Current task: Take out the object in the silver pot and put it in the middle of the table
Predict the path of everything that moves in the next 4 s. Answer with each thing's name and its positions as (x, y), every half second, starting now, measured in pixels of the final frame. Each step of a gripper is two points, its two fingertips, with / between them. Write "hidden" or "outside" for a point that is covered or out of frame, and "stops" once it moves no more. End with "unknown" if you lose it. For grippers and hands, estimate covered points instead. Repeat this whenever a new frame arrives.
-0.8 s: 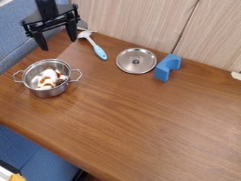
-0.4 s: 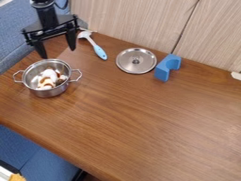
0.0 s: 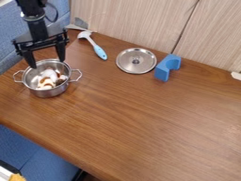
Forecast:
white and brown plush toy: (50, 80) (50, 80) (49, 80) (48, 70) (56, 51) (97, 59) (149, 87) (151, 90) (152, 93)
black robot gripper: (34, 68)/(62, 61) (37, 76)/(61, 71) (40, 84)/(61, 80) (40, 77)/(59, 74) (48, 59)/(67, 53) (88, 66)/(107, 61) (139, 93)/(159, 90) (138, 94)/(162, 91) (136, 96)/(164, 92)

